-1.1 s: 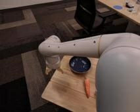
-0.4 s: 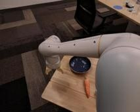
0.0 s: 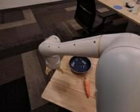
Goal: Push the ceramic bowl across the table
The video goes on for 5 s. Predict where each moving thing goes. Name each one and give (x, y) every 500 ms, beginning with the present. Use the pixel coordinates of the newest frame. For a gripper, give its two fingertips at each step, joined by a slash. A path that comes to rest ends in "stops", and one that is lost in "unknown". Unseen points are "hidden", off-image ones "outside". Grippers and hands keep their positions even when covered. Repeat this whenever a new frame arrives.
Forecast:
robot's right gripper: (49, 73)/(62, 72) (49, 73)/(62, 72) (49, 73)/(62, 72) (49, 73)/(62, 72) (49, 73)/(62, 72) (49, 73)/(62, 72) (49, 73)/(62, 72) (49, 73)/(62, 72) (49, 73)/(62, 72) (50, 72)/(64, 71) (64, 68)/(78, 69)

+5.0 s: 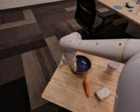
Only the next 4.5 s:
dark blue ceramic bowl: (80, 64) (80, 64) (80, 64) (80, 64) (80, 64) (80, 64) (80, 64) (80, 64) (77, 62) (71, 58)
robot's right gripper: (64, 68)/(78, 69) (75, 67)/(88, 70) (76, 67)/(89, 70) (82, 68)/(95, 72) (91, 69)/(103, 75) (92, 70)/(103, 76) (91, 70)/(102, 76) (91, 72)/(102, 78) (88, 69)/(99, 74) (80, 64)/(90, 66)

